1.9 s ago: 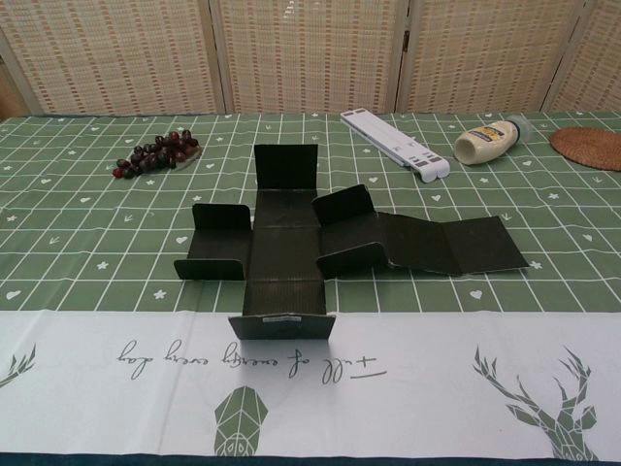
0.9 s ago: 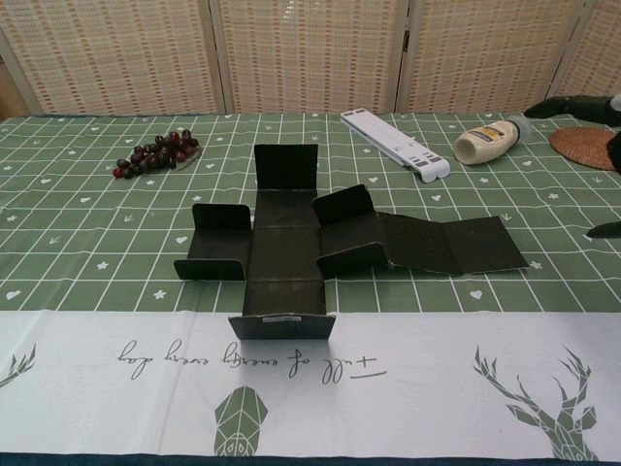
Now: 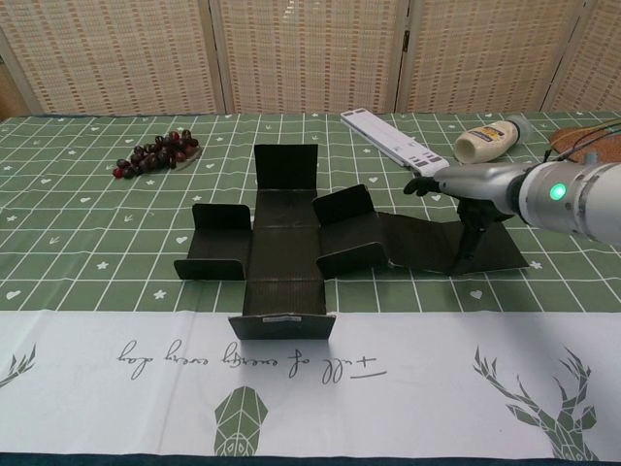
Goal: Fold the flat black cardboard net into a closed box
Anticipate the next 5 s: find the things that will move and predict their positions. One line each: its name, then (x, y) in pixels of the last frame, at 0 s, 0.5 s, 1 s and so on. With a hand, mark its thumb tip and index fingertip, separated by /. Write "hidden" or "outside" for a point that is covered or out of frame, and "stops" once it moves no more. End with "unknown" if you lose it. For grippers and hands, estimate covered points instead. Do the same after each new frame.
black cardboard box: (316, 247) (316, 247) (309, 247) (309, 237) (306, 238) (306, 238) (305, 238) (308, 240) (310, 251) (312, 260) (314, 265)
left robot hand: outside outside outside (57, 227)/(86, 172) (120, 253)/(177, 167) (127, 263)/(194, 178) (161, 267)/(221, 173) (197, 267)/(244, 161) (239, 279)/(270, 169) (262, 294)/(283, 187) (271, 306)/(289, 205)
right robot hand: (452, 274)/(405, 191) (430, 277)/(392, 203) (412, 265)/(378, 206) (405, 248)/(372, 184) (403, 246)/(362, 177) (407, 242)/(364, 171) (405, 241)/(360, 169) (399, 242)/(349, 172) (391, 234)/(328, 177) (387, 232)/(313, 184) (381, 232)/(297, 193)

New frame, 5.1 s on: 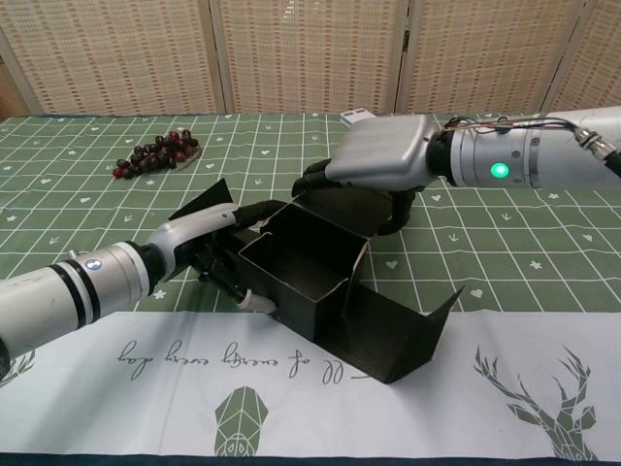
black cardboard box: (314, 266) (315, 272) (318, 275) (309, 265) (281, 241) (239, 194) (225, 155) (220, 136) (214, 134) (221, 163) (235, 201)
left robot hand: (273, 308)/(290, 208) (283, 328)/(281, 230) (287, 336)/(284, 241) (280, 323)/(275, 232) (254, 293)/(251, 209) (212, 237)/(209, 176) (205, 180)/(195, 139) (202, 152)/(190, 120) (191, 152)/(185, 117) (201, 202)/(197, 142) (211, 250)/(209, 173)
right robot hand: (379, 232)/(294, 194) (371, 233)/(282, 202) (367, 232)/(284, 203) (360, 220)/(273, 174) (365, 205)/(286, 126) (457, 159)/(396, 71) (456, 180)/(402, 49) (396, 174)/(356, 24) (349, 159)/(318, 0) (324, 165)/(261, 12) (301, 205)/(222, 83)

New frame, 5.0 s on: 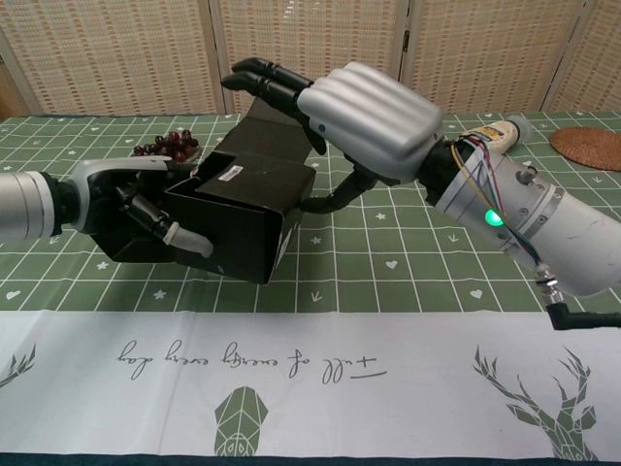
black cardboard box: (235, 201) (245, 249) (247, 255) (248, 256) (250, 261) (252, 263) (256, 264) (260, 265) (263, 266) stops
left robot hand: (211, 250)/(209, 173) (219, 307)/(230, 217) (223, 315)/(232, 220) (224, 317)/(234, 220) (225, 319)/(236, 221) (226, 320)/(239, 222) (229, 322)/(243, 226) (232, 323)/(246, 228) (234, 325)/(250, 230) (238, 328)/(252, 233) (237, 322)/(248, 222)
right robot hand: (301, 205)/(222, 83) (298, 255)/(213, 162) (297, 266)/(209, 189) (298, 269)/(214, 202) (297, 272)/(223, 218) (300, 277)/(234, 228) (307, 282)/(241, 236) (313, 290)/(252, 252) (312, 292)/(275, 271) (315, 291)/(281, 276) (327, 276)/(252, 247)

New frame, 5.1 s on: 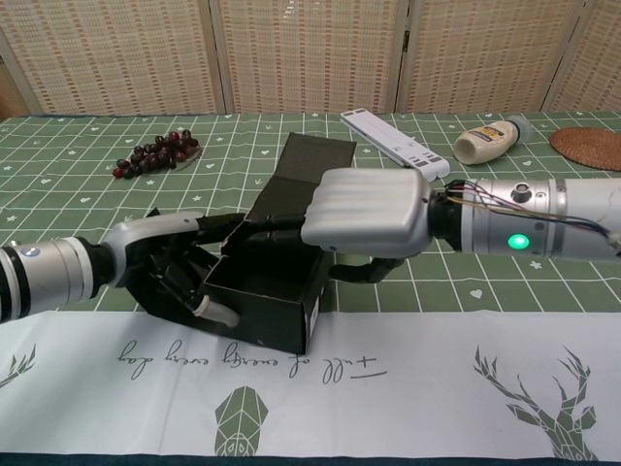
black cardboard box: (265, 266) (266, 265) (262, 265) (245, 264) (241, 264) (241, 265) (238, 263) (237, 234) (281, 154) (297, 130) (294, 139)
left robot hand: (237, 320)/(247, 219) (203, 293)/(234, 188) (166, 252)/(191, 144) (141, 242)/(163, 137) (131, 231)/(149, 127) (129, 230)/(147, 125) (115, 223)/(132, 123) (99, 191)/(98, 93) (61, 144)/(29, 16) (107, 155)/(82, 10) (176, 159)/(167, 6)
right robot hand: (330, 272)/(244, 240) (367, 249)/(284, 203) (392, 264)/(323, 216) (337, 253)/(279, 199) (361, 276)/(306, 179) (321, 296)/(297, 207) (287, 303)/(275, 209) (272, 274)/(276, 195) (310, 200)/(333, 138) (326, 181)/(356, 130) (321, 192)/(353, 141)

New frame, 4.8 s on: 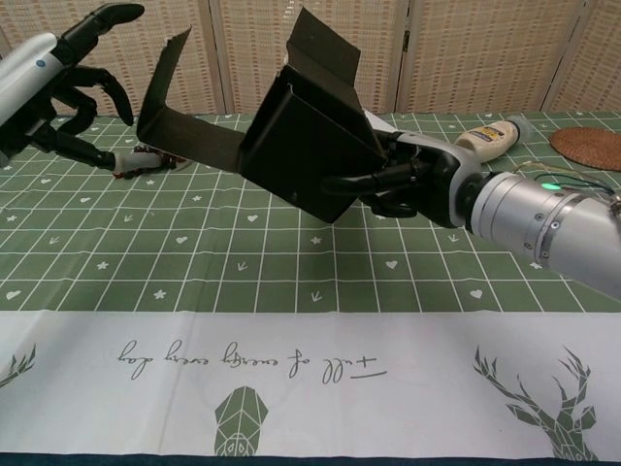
black cardboard box: (294, 133) (294, 148) (297, 159) (292, 163) (283, 175) (274, 183) (272, 190) (269, 216) (271, 225) stops
left robot hand: (160, 161)/(144, 10) (201, 156)/(202, 2) (231, 162)/(258, 33) (235, 173)/(273, 101) (228, 197)/(275, 138) (221, 211)/(265, 148) (216, 233)/(248, 177) (217, 273)/(245, 207) (231, 293)/(264, 226) (233, 296)/(263, 230) (232, 294)/(267, 224)
right robot hand: (323, 185)/(355, 136) (317, 202)/(349, 150) (311, 210)/(341, 154) (304, 215)/(334, 153) (296, 223)/(323, 155) (289, 227)/(312, 158) (287, 231)/(310, 164) (284, 255)/(302, 185) (286, 270)/(304, 194) (290, 273)/(306, 195) (291, 273)/(306, 194)

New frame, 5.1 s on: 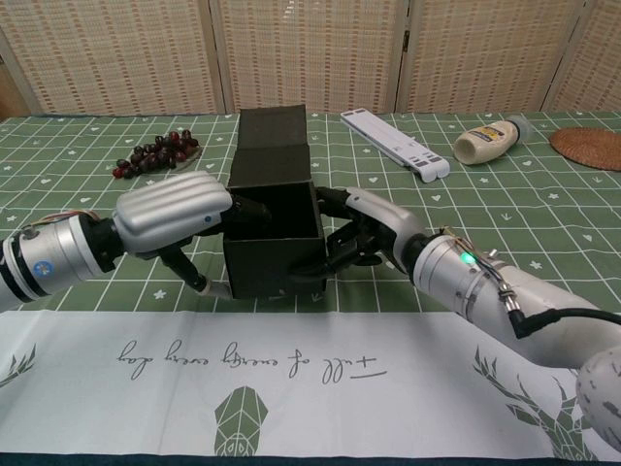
black cardboard box: (275, 226) (287, 219) (269, 227) (266, 237) (266, 239) (266, 239) (266, 239) (271, 230) (282, 220) (302, 234) (303, 243)
left robot hand: (232, 293)/(268, 222) (214, 273)/(280, 168) (187, 231)/(225, 117) (180, 261)/(212, 135) (178, 296)/(199, 198) (213, 292)/(221, 205) (239, 283)/(237, 199) (241, 273)/(240, 195) (237, 271)/(245, 180) (248, 293)/(265, 186) (257, 306)/(272, 206)
right robot hand: (291, 273)/(306, 194) (303, 265)/(319, 189) (286, 271)/(299, 196) (295, 292)/(306, 199) (357, 189)/(354, 91) (414, 131)/(416, 33) (430, 144)/(433, 48) (415, 188)/(420, 107) (372, 211)/(376, 135) (327, 193)/(329, 126) (244, 148)/(269, 83)

